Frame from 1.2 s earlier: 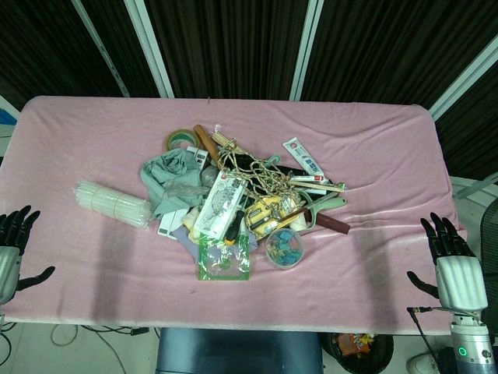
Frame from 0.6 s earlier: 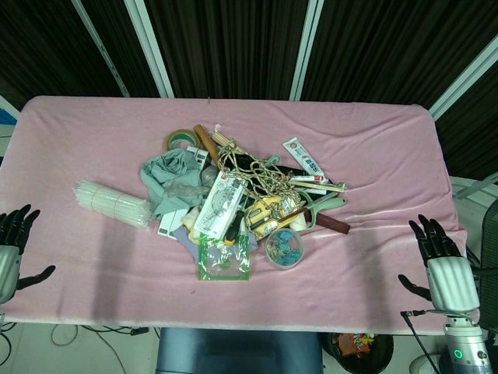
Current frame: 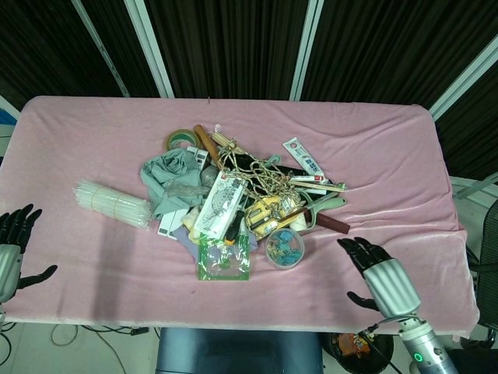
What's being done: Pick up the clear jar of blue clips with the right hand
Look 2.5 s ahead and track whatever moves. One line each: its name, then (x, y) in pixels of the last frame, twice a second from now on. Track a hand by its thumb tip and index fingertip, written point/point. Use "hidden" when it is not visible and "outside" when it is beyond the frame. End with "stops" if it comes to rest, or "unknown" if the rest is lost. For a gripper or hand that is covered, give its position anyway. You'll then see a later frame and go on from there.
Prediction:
long packet of brown chopsticks: (303, 210) (303, 210) (303, 209) (303, 207) (316, 208) (320, 205)
right robot hand: (348, 293)/(338, 240) (300, 280)/(279, 234) (286, 272)/(264, 229) (286, 269)/(265, 222) (285, 269)/(266, 225) (293, 266)/(282, 219)

